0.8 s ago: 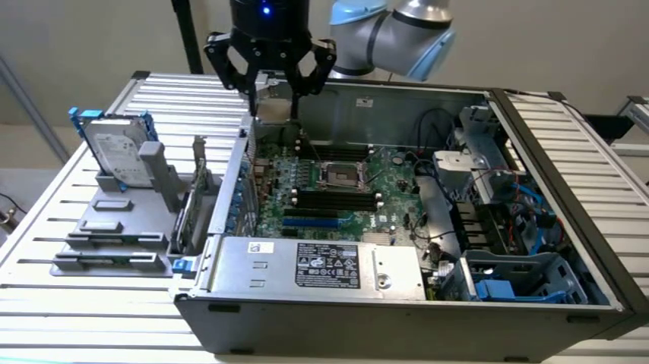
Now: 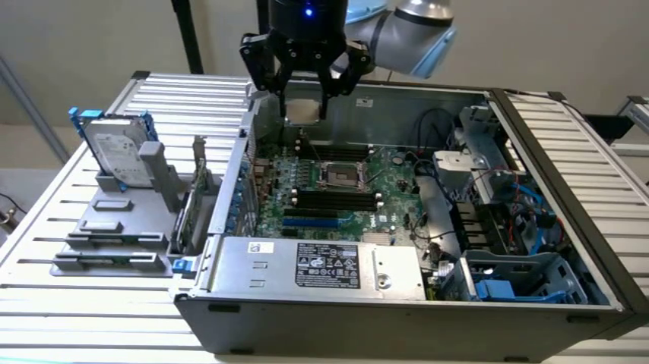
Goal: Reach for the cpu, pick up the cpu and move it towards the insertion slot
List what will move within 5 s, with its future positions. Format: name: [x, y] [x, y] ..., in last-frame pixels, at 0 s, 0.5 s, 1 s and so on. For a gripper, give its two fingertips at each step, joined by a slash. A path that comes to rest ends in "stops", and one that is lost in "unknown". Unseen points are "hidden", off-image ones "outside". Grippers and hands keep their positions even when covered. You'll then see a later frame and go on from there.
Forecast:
square silver CPU: [302, 111] [317, 108] [328, 104] [337, 98] [344, 98] [351, 97] stops
black robot gripper: [283, 116]/[322, 118] [297, 113]/[336, 115] [309, 108]/[347, 110] [317, 102]/[355, 105] [325, 102]/[362, 104] [333, 101]/[369, 104] stops

